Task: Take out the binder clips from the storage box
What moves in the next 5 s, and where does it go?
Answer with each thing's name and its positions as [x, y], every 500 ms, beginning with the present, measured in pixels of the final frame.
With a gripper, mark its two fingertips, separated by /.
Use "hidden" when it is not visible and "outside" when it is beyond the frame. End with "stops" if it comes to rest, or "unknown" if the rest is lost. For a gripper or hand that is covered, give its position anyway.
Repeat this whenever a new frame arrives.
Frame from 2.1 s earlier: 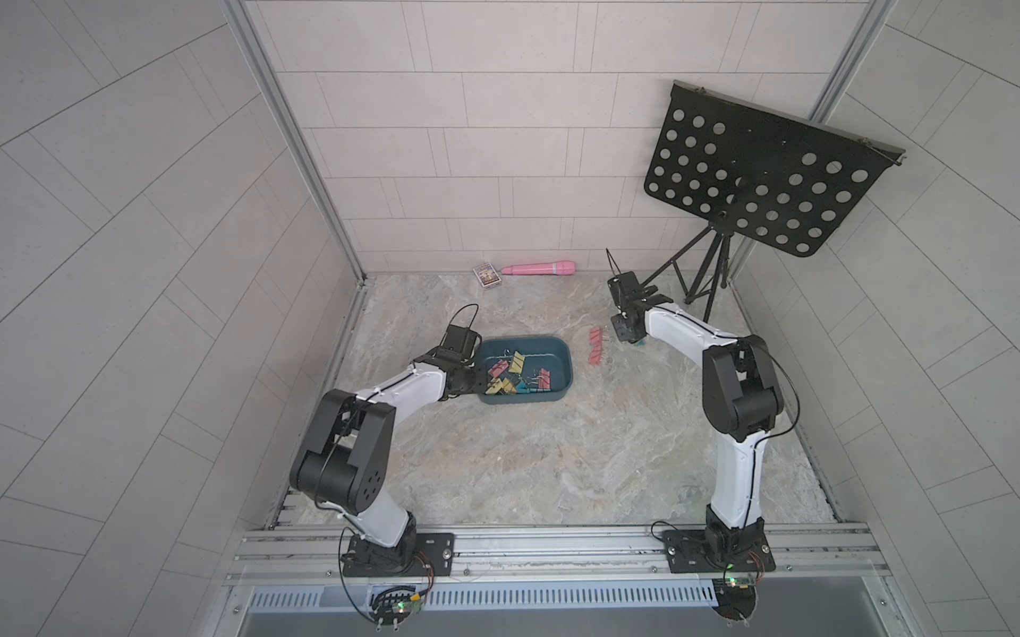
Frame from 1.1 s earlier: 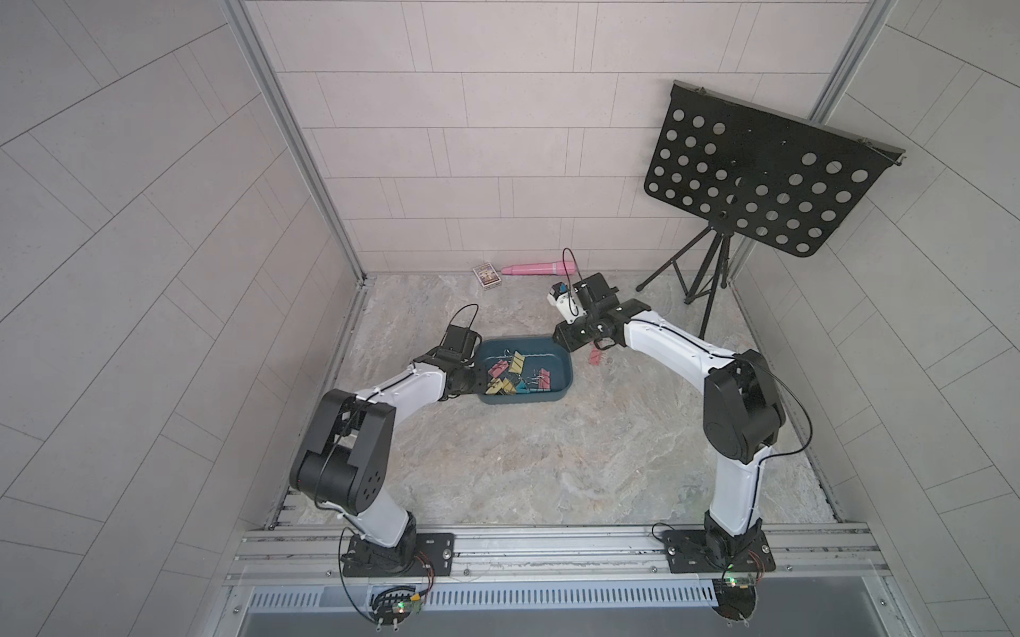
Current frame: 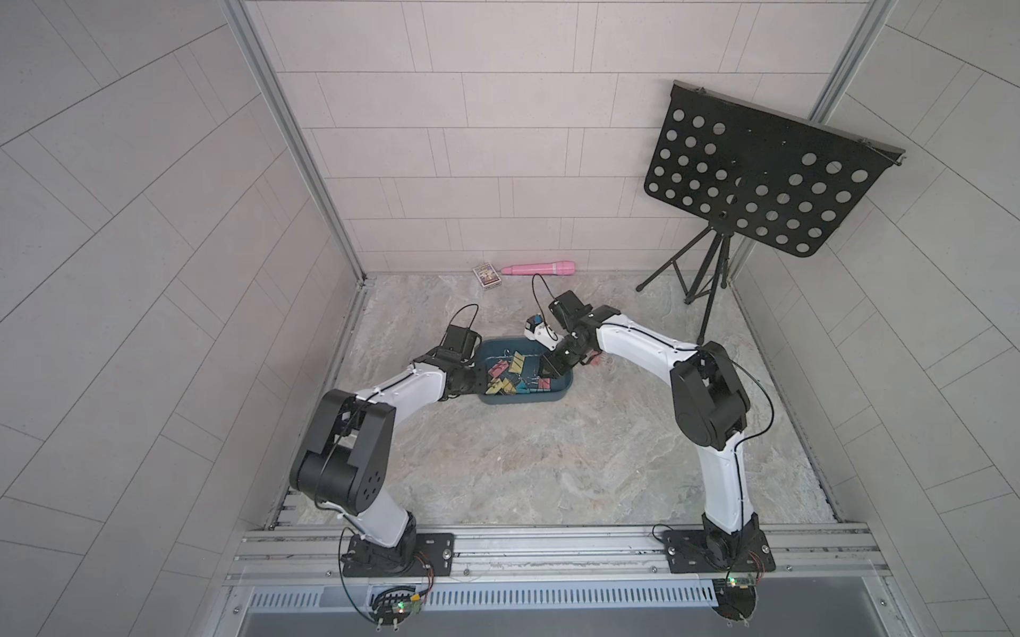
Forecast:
teal binder clip: [531, 384] [531, 384] [532, 384] [535, 384] [539, 374] [547, 368] [571, 350] [598, 345] [620, 348] [628, 350] [630, 353]
right gripper: [545, 377]/[539, 371] [545, 382]/[539, 378] [543, 381]/[539, 378] [539, 377]/[535, 374] [540, 365]/[537, 361] [547, 358]/[543, 355] [573, 342]/[571, 339] [602, 339]/[600, 336] [625, 343]/[624, 340] [634, 346]/[633, 342] [637, 348]/[635, 345]

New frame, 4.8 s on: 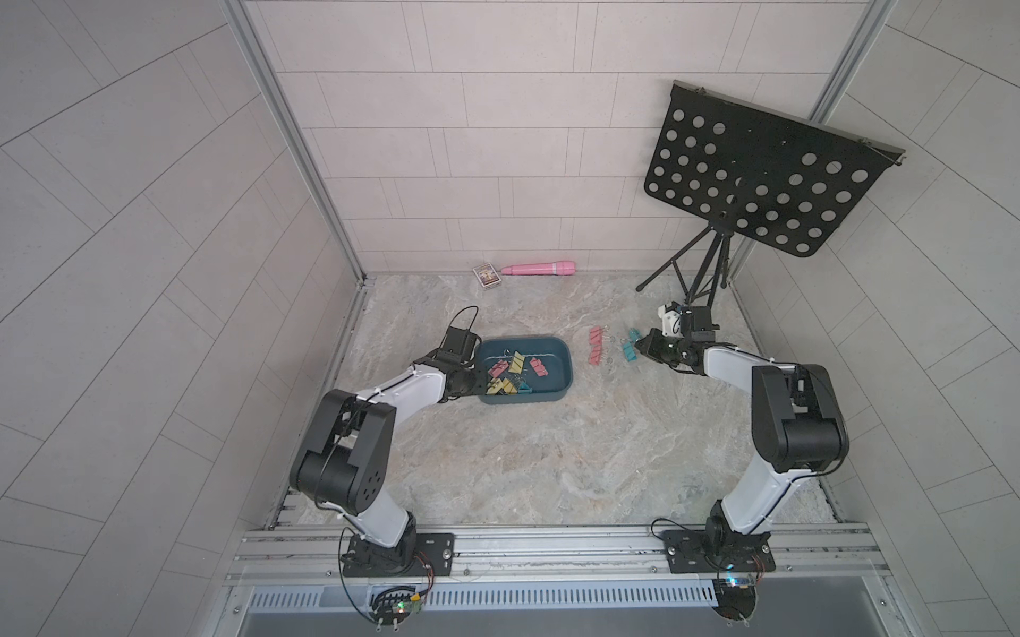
right gripper: [636, 347]/[634, 344] [637, 349]/[636, 346] [638, 350]/[637, 346] [639, 352]/[637, 347] [641, 348]/[639, 341] [624, 337]/[622, 329] [568, 348]/[565, 340] [528, 368]/[522, 361] [521, 379]/[514, 372] stops

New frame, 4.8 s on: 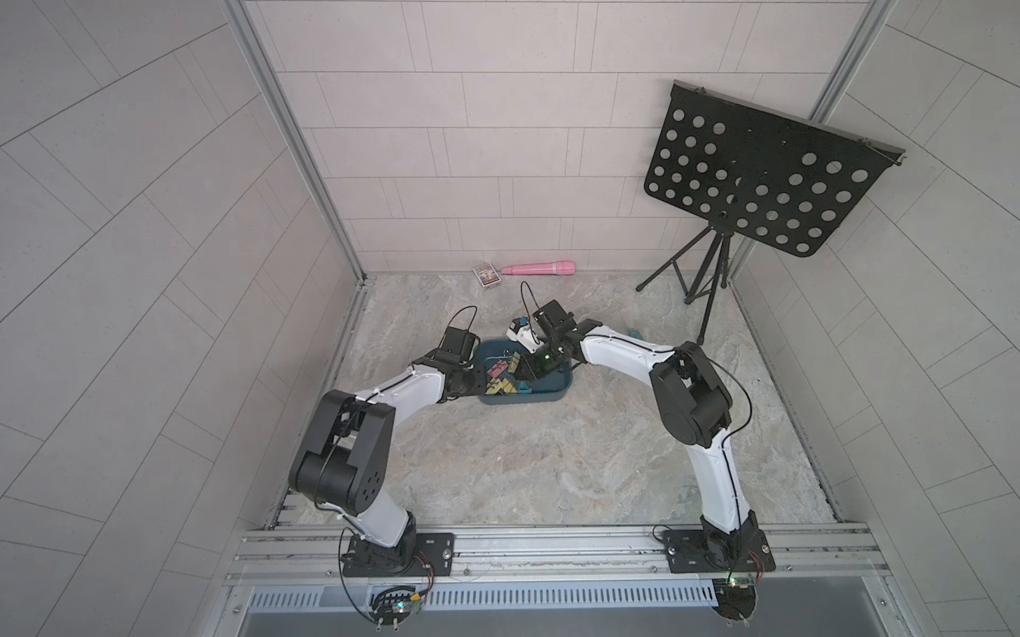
yellow binder clip: [507, 385] [509, 385] [518, 376] [524, 369] [528, 361] [543, 352] [563, 355] [586, 365] [591, 367] [593, 372] [596, 374]
right gripper: [518, 381]/[513, 376] [518, 378]/[517, 375] [526, 369]/[524, 365] [532, 359]/[530, 356] [537, 352]/[535, 349] [555, 342]/[553, 339] [574, 347]/[574, 344] [598, 357]/[598, 354] [600, 361]/[600, 358] [602, 366]/[602, 362] [605, 368]/[605, 364]

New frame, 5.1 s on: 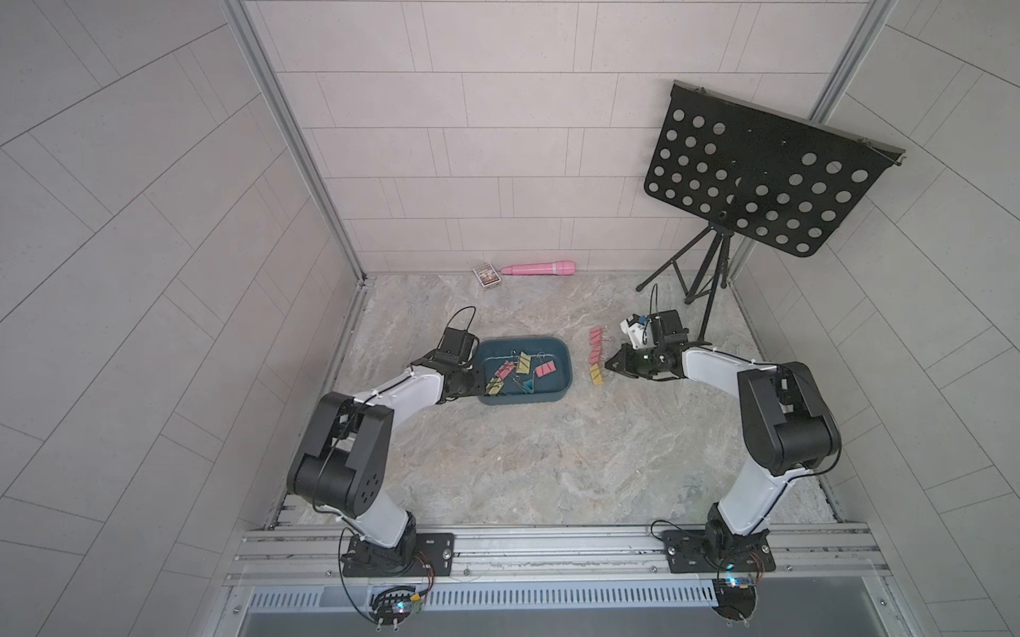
right gripper: [606, 368]/[606, 365] [606, 369]/[604, 365] [606, 371]/[604, 365] [591, 339]/[590, 331] [553, 354]/[549, 346] [542, 359]/[536, 352] [542, 358]/[535, 352] [542, 361]/[535, 355] stops

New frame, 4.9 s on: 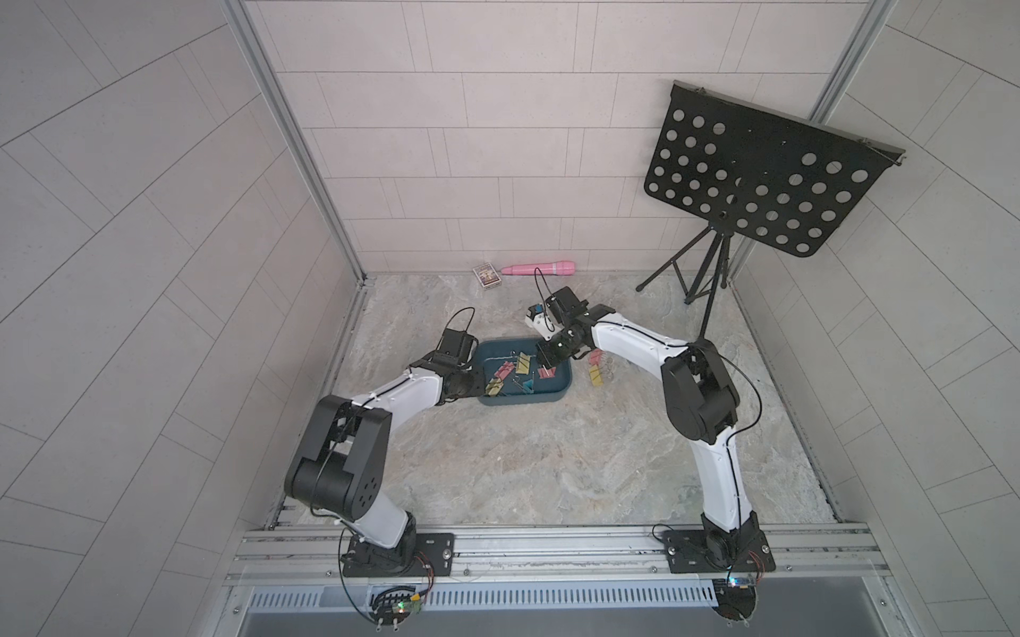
pink binder clip: [547, 371] [553, 355] [580, 360] [601, 368] [607, 382] [610, 388] [608, 391] [604, 394] stops
right gripper: [543, 365]/[540, 361] [550, 346]/[547, 342] [577, 347]/[575, 344] [598, 358]/[598, 355] [607, 373]/[607, 369] [612, 380]/[612, 377] [613, 384]/[611, 381] [609, 387]/[607, 384] [609, 390]/[609, 385] stops

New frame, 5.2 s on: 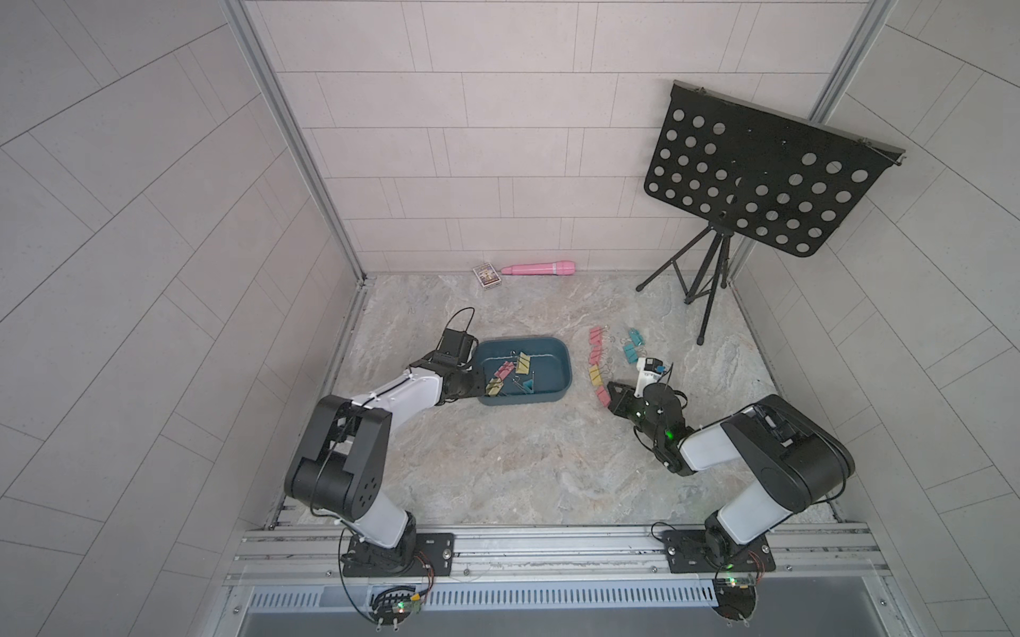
right gripper: [609, 398]/[609, 382] [611, 391]/[609, 375] [613, 385]/[609, 367] [598, 372]/[592, 356] [557, 364]/[549, 351] [524, 369]/[516, 359] [515, 372]/[506, 363] stops

